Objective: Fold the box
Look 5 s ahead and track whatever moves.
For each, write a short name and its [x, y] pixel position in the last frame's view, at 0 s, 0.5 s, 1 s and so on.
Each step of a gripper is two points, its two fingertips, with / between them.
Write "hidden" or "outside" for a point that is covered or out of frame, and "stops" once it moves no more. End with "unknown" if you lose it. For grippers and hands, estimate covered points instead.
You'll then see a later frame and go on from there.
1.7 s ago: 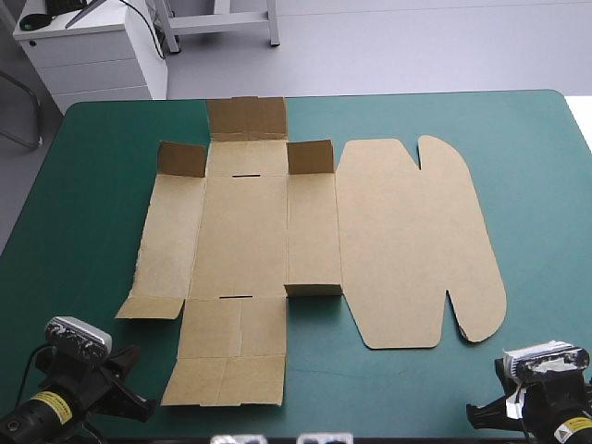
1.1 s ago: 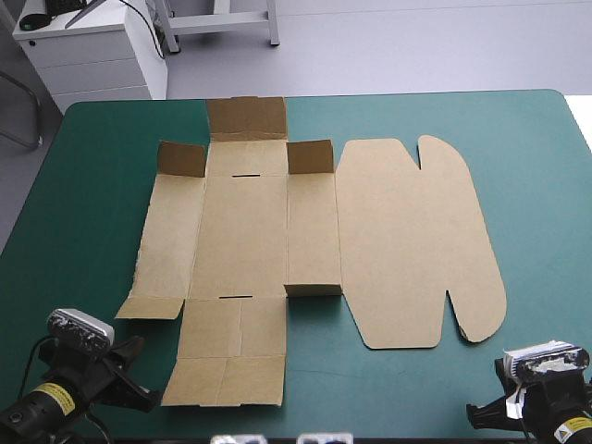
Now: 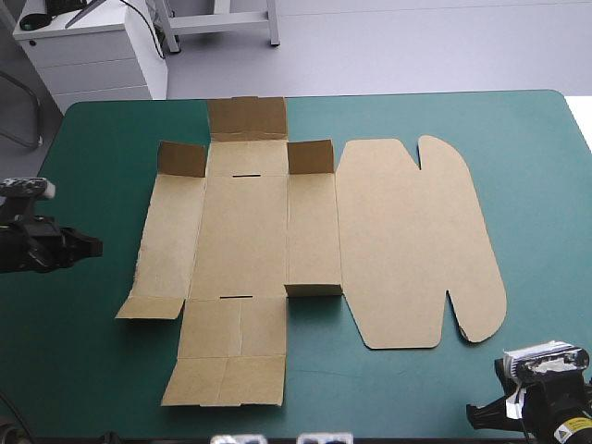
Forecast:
brown cardboard box: [316, 248] [316, 248] [316, 248] [316, 248] [317, 248] [319, 248] [327, 238] [339, 219] [351, 200] [345, 244] [338, 280]
left gripper: [101, 244]/[100, 253] [114, 247]/[108, 257] [128, 250]/[116, 261] [144, 252]/[128, 264] [170, 251]/[158, 262] [184, 257]/[177, 263] [191, 239]/[188, 241] [199, 198]/[196, 198] [208, 156]/[204, 154] [254, 154]/[253, 150] [285, 161]/[285, 156]

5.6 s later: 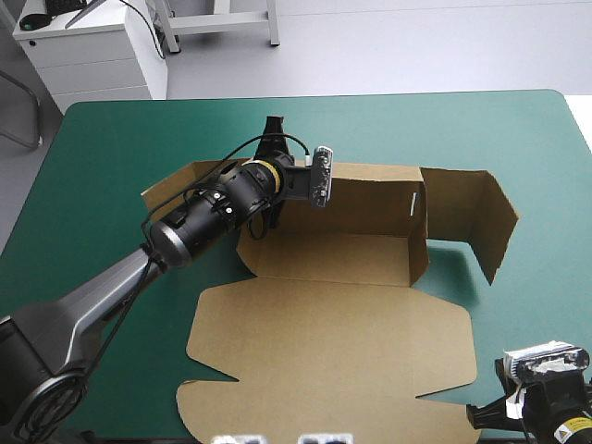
brown cardboard box: [333, 297] [329, 292] [327, 289] [325, 294] [321, 294] [318, 292] [318, 292] [317, 293] [311, 296] [307, 298] [305, 299]
left gripper: [290, 176]/[290, 170] [288, 169]/[288, 164] [285, 166]/[285, 160] [283, 177]/[283, 171] [280, 180]/[280, 175] [277, 179]/[277, 174] stops
right gripper: [470, 412]/[498, 363] [470, 410]/[498, 361] [471, 403]/[499, 354] [476, 365]/[502, 315] [476, 276]/[498, 240] [467, 172]/[489, 153] [448, 135]/[467, 126] [428, 150]/[435, 145] [418, 170]/[423, 165] [411, 196]/[415, 188] [406, 230]/[409, 213]

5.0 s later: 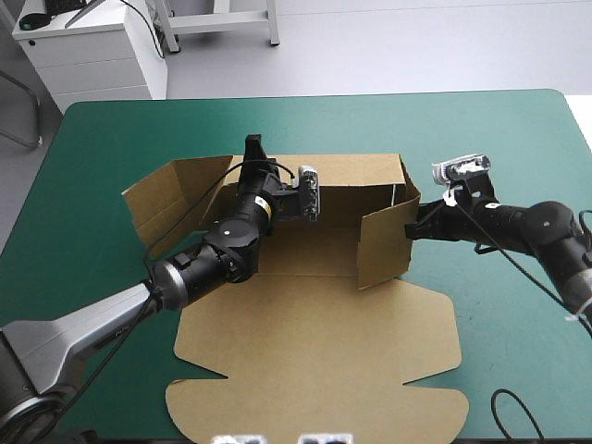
brown cardboard box: [305, 299] [305, 299] [305, 299] [309, 294] [308, 296] [309, 297] [320, 309] [328, 317] [331, 316] stops
left gripper: [273, 179]/[273, 173] [272, 179]/[272, 173] [272, 179]/[272, 173] [272, 179]/[272, 173] [270, 179]/[270, 173] [271, 179]/[271, 173] [286, 198]/[291, 175] [300, 232]/[310, 192] [284, 237]/[290, 191] [182, 169]/[189, 182] [111, 158]/[123, 182]
right gripper: [406, 230]/[409, 214] [393, 242]/[406, 229] [378, 246]/[401, 231] [372, 233]/[396, 226] [386, 224]/[400, 221] stops

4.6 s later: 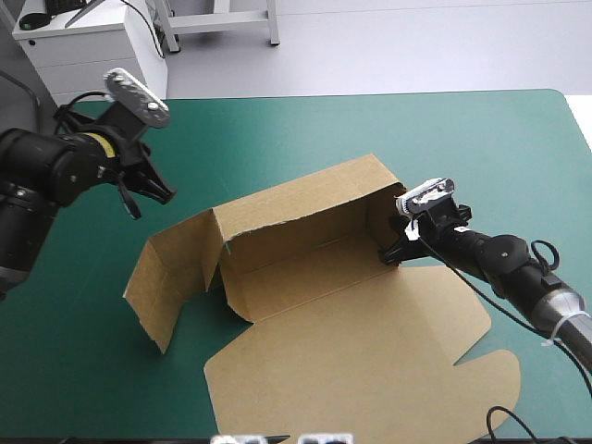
brown cardboard box: [333, 315] [334, 315] [346, 311] [346, 309] [345, 307] [345, 306] [344, 307] [344, 307] [344, 307] [343, 306] [375, 295]
left gripper: [146, 148]/[156, 187] [104, 160]/[116, 181] [108, 159]/[118, 180] [109, 160]/[118, 181] [109, 161]/[118, 182] [109, 163]/[118, 184] [107, 164]/[117, 185] [106, 165]/[117, 185] [106, 165]/[117, 186] [107, 166]/[117, 187] [98, 167]/[111, 187]
right gripper: [388, 221]/[401, 218] [390, 221]/[402, 218] [407, 218]/[417, 216] [405, 213]/[415, 211] [404, 207]/[412, 205] [402, 220]/[416, 213] [398, 209]/[418, 202] [393, 209]/[419, 199] [392, 223]/[419, 214] [398, 225]/[415, 219] [419, 195]/[430, 192]

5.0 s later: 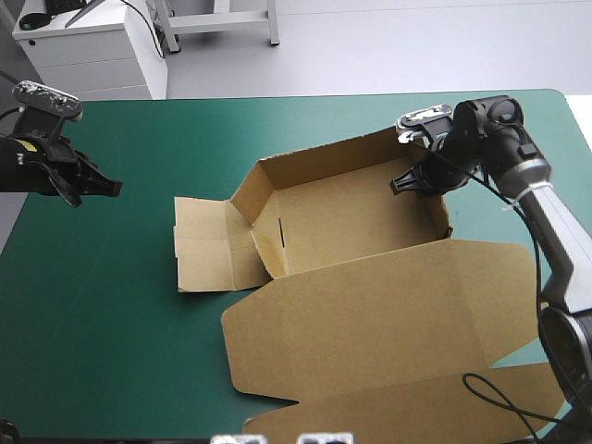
brown cardboard box: [376, 295] [401, 278] [400, 277] [389, 227] [373, 229] [379, 233] [390, 232] [395, 232] [402, 232] [399, 231] [397, 229]
left gripper: [98, 167]/[111, 187] [126, 210]/[129, 219] [151, 242]/[152, 249] [177, 237]/[177, 244] [190, 216]/[190, 223] [212, 189]/[212, 195] [232, 171]/[232, 177] [246, 170]/[246, 176] [263, 163]/[256, 156] [275, 167]/[261, 154] [290, 172]/[269, 156]
right gripper: [419, 194]/[430, 191] [455, 164]/[465, 162] [457, 159]/[468, 157] [476, 133]/[493, 133] [468, 135]/[488, 134] [464, 139]/[485, 138] [468, 140]/[489, 139] [467, 139]/[487, 138] stops

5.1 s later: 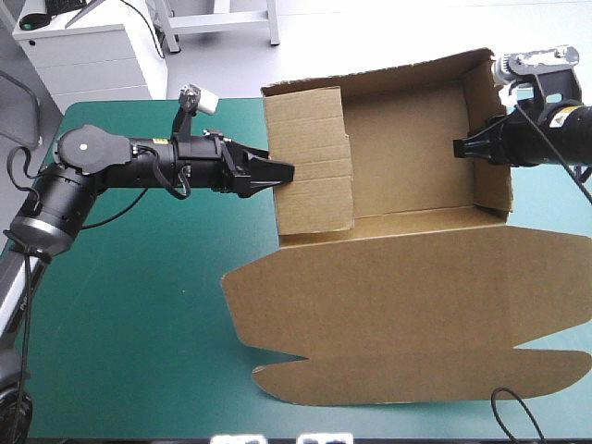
brown cardboard box: [399, 228] [377, 216] [356, 225] [337, 261] [319, 296] [316, 301] [313, 305] [310, 310] stops
left gripper: [294, 172]/[272, 155] [282, 150]/[262, 143] [271, 148]/[254, 147] [262, 170]/[248, 168] [253, 192]/[243, 189] [254, 204]/[240, 198] [255, 216]/[238, 207] [256, 227]/[235, 216] [205, 199]/[187, 194] [154, 170]/[139, 172] [125, 232]/[116, 241]
right gripper: [469, 134]/[489, 133] [464, 127]/[484, 127] [448, 138]/[466, 138] [420, 172]/[434, 170] [391, 206]/[402, 202] [385, 214]/[400, 209] [379, 222]/[399, 215] [373, 230]/[397, 222] [382, 218]/[404, 209] [391, 205]/[411, 197] [395, 200]/[414, 191]

